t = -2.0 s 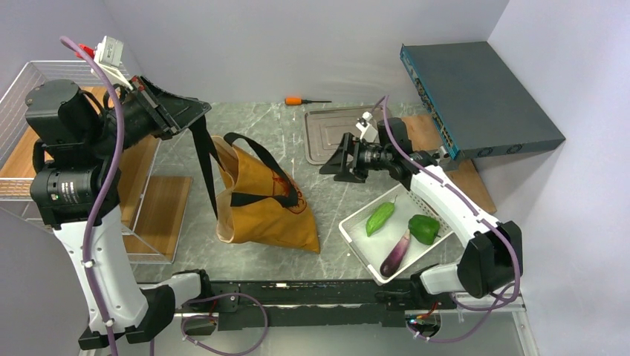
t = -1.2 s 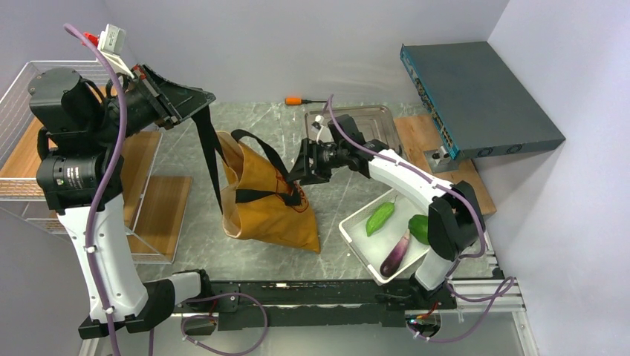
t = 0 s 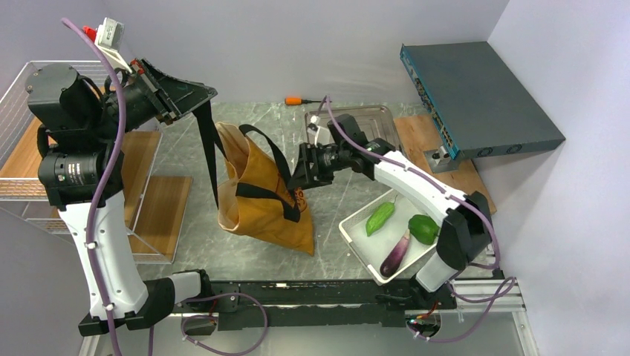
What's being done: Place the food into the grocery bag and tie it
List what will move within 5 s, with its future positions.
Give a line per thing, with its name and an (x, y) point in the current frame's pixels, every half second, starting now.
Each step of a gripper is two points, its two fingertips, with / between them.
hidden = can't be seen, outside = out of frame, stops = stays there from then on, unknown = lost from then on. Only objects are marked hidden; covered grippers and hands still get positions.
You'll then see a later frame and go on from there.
mustard tote bag with black straps: (256, 191) (257, 189) (257, 189) (264, 185) (272, 181) (280, 177) (285, 175) (288, 175) (291, 175) stops
red food packet: hidden hidden hidden (256, 192) (266, 188) (275, 185) (282, 183) (284, 183) (288, 182) (292, 181) (294, 181)
robot's left gripper: (214, 89)/(214, 89) (215, 89)/(215, 89) (216, 90)/(216, 90) (217, 83)/(217, 83) (219, 69)/(219, 69) (252, 59)/(252, 59) (271, 56)/(271, 56) (286, 58)/(286, 58) (292, 53)/(292, 53) (298, 58)/(298, 58) (296, 60)/(300, 60)
robot's right gripper: (289, 186)/(300, 187) (292, 189)/(307, 190) (286, 193)/(293, 193) (285, 138)/(285, 138) (310, 82)/(310, 82) (280, 92)/(280, 92) (269, 99)/(269, 99) (259, 95)/(259, 95) (256, 94)/(256, 94) (261, 94)/(261, 94) (263, 90)/(263, 90)

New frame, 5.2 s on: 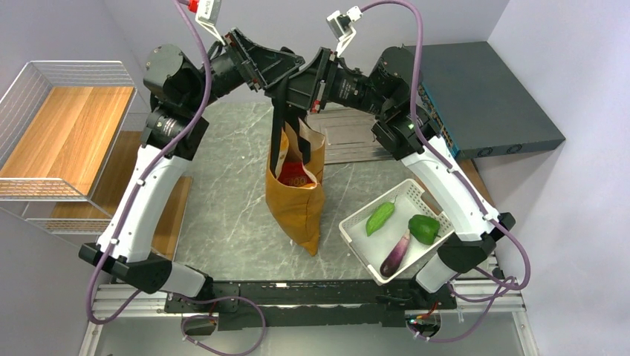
mustard tote bag with black straps: (295, 177) (295, 175) (293, 171) (290, 171) (287, 169) (291, 169) (296, 169) (298, 169) (296, 172) (298, 169) (301, 163)
red food packet: (294, 181) (294, 181) (291, 181) (285, 182) (282, 182) (287, 180) (293, 179) (297, 178) (295, 179) (297, 179) (301, 178)
robot's left gripper: (298, 59)/(304, 59) (309, 51)/(317, 51) (302, 49)/(310, 47) (300, 39)/(308, 37) (294, 41)/(303, 40) (294, 31)/(299, 29) (299, 31)/(303, 29) (308, 38)/(309, 35) (299, 41)/(303, 42) (303, 59)/(309, 59) (298, 60)/(305, 63)
robot's right gripper: (265, 90)/(265, 90) (272, 82)/(273, 82) (283, 76)/(285, 73) (291, 86)/(293, 83) (299, 84)/(300, 84) (289, 91)/(289, 91) (263, 82)/(263, 82) (262, 68)/(263, 67) (258, 62)/(258, 62) (273, 50)/(273, 50) (287, 48)/(288, 47)

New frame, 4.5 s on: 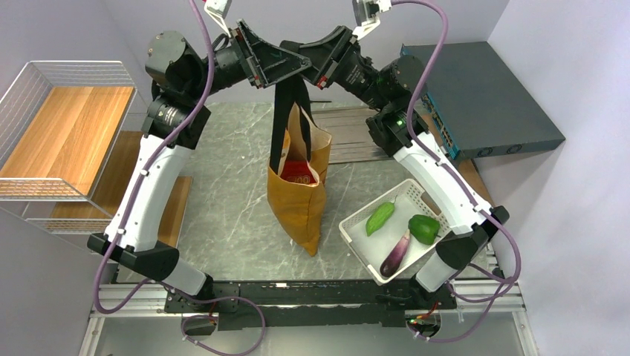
mustard tote bag with black straps: (298, 169) (301, 162) (310, 159) (318, 158) (320, 158) (321, 159) (314, 163) (285, 186) (292, 181) (301, 176) (320, 175)
red food packet: (297, 179) (301, 178) (309, 177) (316, 176) (319, 177) (318, 177) hidden hidden hidden hidden hidden
robot's left gripper: (304, 60)/(310, 60) (296, 59)/(304, 63) (287, 61)/(301, 65) (269, 68)/(287, 80) (323, 122)/(342, 142) (356, 127)/(382, 154) (339, 115)/(373, 132) (312, 102)/(350, 117) (304, 82)/(343, 106) (237, 102)/(270, 125) (244, 143)/(270, 160)
robot's right gripper: (274, 50)/(274, 50) (288, 47)/(290, 46) (296, 42)/(302, 40) (309, 43)/(320, 39) (308, 40)/(321, 35) (310, 40)/(325, 34) (314, 42)/(330, 36) (322, 39)/(338, 32) (329, 40)/(346, 33) (373, 59)/(386, 54) (392, 57)/(404, 54)

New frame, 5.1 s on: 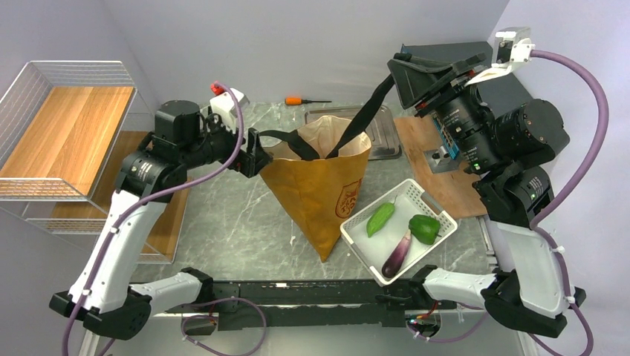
mustard tote bag with black straps: (320, 175) (320, 173) (317, 173) (283, 187) (274, 189) (272, 190) (272, 191) (273, 192) (271, 192) (270, 191) (277, 190)
red food packet: hidden hidden (314, 174) (277, 192) (266, 190) (263, 191) (263, 191) (264, 191) hidden hidden (268, 191)
robot's left gripper: (246, 141)/(272, 157) (269, 138)/(275, 142) (269, 125)/(269, 125) (266, 119)/(269, 120) (251, 84)/(255, 86) (245, 98)/(262, 113) (255, 133)/(275, 145) (248, 157)/(267, 168) (251, 172)/(268, 181) (258, 168)/(269, 174) (267, 172)/(267, 172)
robot's right gripper: (394, 58)/(406, 54) (396, 60)/(408, 57) (398, 58)/(410, 55) (350, 58)/(359, 55) (340, 50)/(348, 47) (341, 52)/(349, 49) (352, 61)/(360, 58) (356, 65)/(364, 62) (352, 64)/(360, 61) stops

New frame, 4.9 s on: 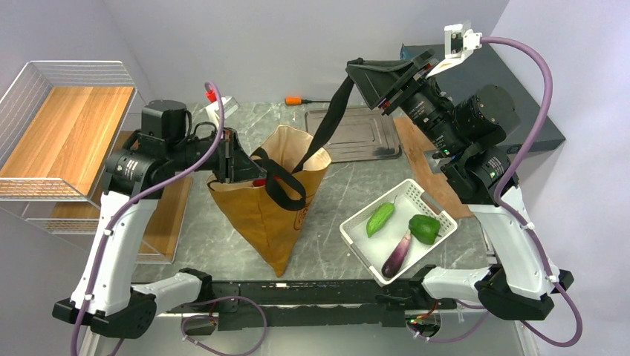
mustard tote bag with black straps: (273, 191) (288, 187) (282, 186) (251, 188) (268, 178) (288, 169) (281, 172) (299, 165) (288, 169) (293, 185) (285, 178)
red food packet: (264, 192) (279, 188) (282, 179) (258, 189) hidden hidden hidden hidden hidden (298, 183) (294, 186)
robot's left gripper: (266, 173)/(266, 174) (268, 135)/(268, 135) (249, 95)/(249, 94) (217, 97)/(217, 97) (233, 70)/(233, 69) (249, 65)/(250, 64) (254, 67)/(254, 66) (257, 67)/(258, 66) (260, 68)/(261, 65) (223, 65)/(223, 60) (254, 82)/(259, 84)
robot's right gripper: (350, 64)/(358, 60) (347, 64)/(355, 60) (351, 60)/(359, 56) (343, 60)/(352, 57) (316, 123)/(332, 113) (277, 122)/(295, 116) (261, 118)/(277, 111) (268, 118)/(278, 113) (278, 90)/(278, 90) (279, 50)/(279, 50) (274, 42)/(274, 42)

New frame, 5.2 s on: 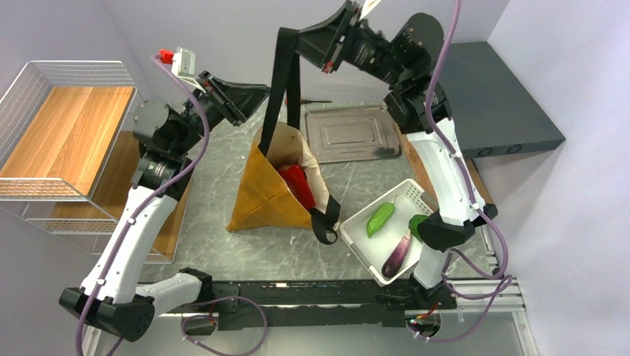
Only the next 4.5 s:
mustard tote bag with black straps: (282, 175) (329, 164) (333, 160) (309, 167) (314, 168) (323, 169) (322, 169) (331, 165) (336, 175) (336, 184)
red food packet: (292, 188) (328, 168) (340, 157) hidden hidden hidden hidden hidden hidden (323, 184)
robot's left gripper: (268, 87)/(270, 88) (289, 97)/(290, 98) (318, 106)/(319, 107) (322, 96)/(322, 96) (303, 85)/(304, 86) (334, 107)/(335, 107) (321, 64)/(346, 83) (326, 51)/(357, 76) (332, 46)/(359, 75) (338, 64)/(361, 95)
robot's right gripper: (284, 35)/(284, 35) (315, 14)/(315, 14) (309, 17)/(309, 17) (295, 27)/(295, 27) (293, 28)/(293, 28) (296, 28)/(296, 28) (301, 28)/(301, 28) (308, 30)/(309, 28) (309, 44)/(315, 33) (319, 73)/(331, 52)

